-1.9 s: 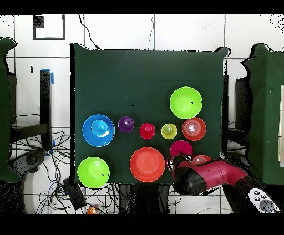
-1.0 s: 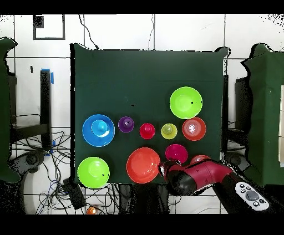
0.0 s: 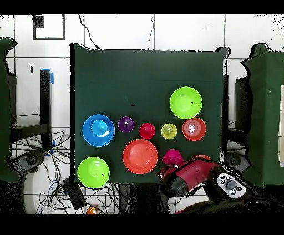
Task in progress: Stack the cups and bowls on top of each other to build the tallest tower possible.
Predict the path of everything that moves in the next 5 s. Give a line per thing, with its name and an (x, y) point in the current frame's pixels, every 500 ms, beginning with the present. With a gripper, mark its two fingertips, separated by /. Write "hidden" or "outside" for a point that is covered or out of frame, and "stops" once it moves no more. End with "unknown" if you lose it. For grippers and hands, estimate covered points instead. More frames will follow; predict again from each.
magenta bowl: (173, 158) (173, 158) (173, 158) (175, 157) (173, 153) stops
gripper: (164, 169)/(171, 165) (165, 167)/(172, 164) (168, 162)/(175, 159) (172, 158)/(175, 157) (172, 155)/(172, 155) (171, 154)/(171, 154) (173, 152)/(173, 152) (171, 153)/(179, 150) (170, 155)/(178, 152) stops

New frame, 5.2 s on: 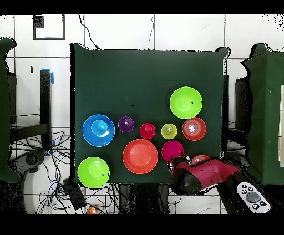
gripper: (173, 157)/(180, 154) (174, 156)/(181, 153) (173, 156)/(180, 153) (173, 155)/(181, 152) (174, 154)/(182, 152) (176, 155)/(184, 153) (176, 155)/(183, 152) (176, 154)/(184, 152) (177, 150)/(185, 149) (179, 148)/(187, 146) (180, 145)/(188, 144)

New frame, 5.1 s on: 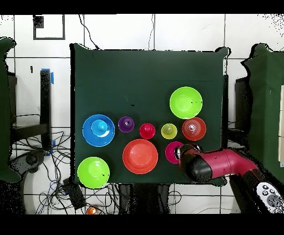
gripper: (179, 144)/(188, 143) (177, 145)/(185, 144) (172, 149)/(180, 147) (173, 151)/(181, 149) (182, 152)/(190, 150) (185, 146)/(194, 145) (179, 147)/(187, 146) (172, 149)/(180, 148) (171, 149)/(178, 147) (170, 151)/(178, 150) (164, 158)/(172, 155)

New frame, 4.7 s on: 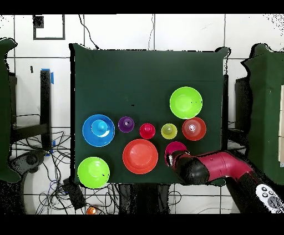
gripper: (169, 153)/(177, 151) (163, 158)/(171, 156) (158, 167)/(166, 164) (160, 175)/(167, 171) (163, 177)/(171, 173) (168, 171)/(176, 169) (167, 166)/(175, 164) (164, 160)/(171, 158) (159, 161)/(167, 158) (159, 161)/(166, 158) (163, 160)/(170, 157)

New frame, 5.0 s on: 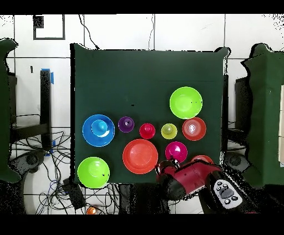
gripper: (163, 160)/(170, 157) (166, 159)/(173, 155) (171, 161)/(178, 158) (170, 162)/(177, 160) (167, 162)/(175, 159) (165, 162)/(172, 160) (163, 163)/(170, 161) (161, 164)/(169, 162) (161, 168)/(169, 165) (165, 168)/(172, 165) (166, 162)/(173, 159)

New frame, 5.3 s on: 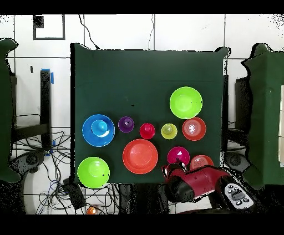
magenta bowl: (178, 157) (182, 156) (183, 155) (181, 151) (176, 145) (171, 137) (164, 150) (143, 160) (134, 163) (128, 165) (123, 166)
gripper: (168, 162)/(176, 159) (173, 159)/(173, 159) (173, 158)/(173, 158) (172, 155)/(172, 155) (164, 144)/(164, 144) (157, 141)/(157, 141) (148, 150)/(148, 150) (129, 157)/(129, 157) (122, 159)/(122, 159) (118, 164)/(118, 164) (111, 162)/(111, 162)

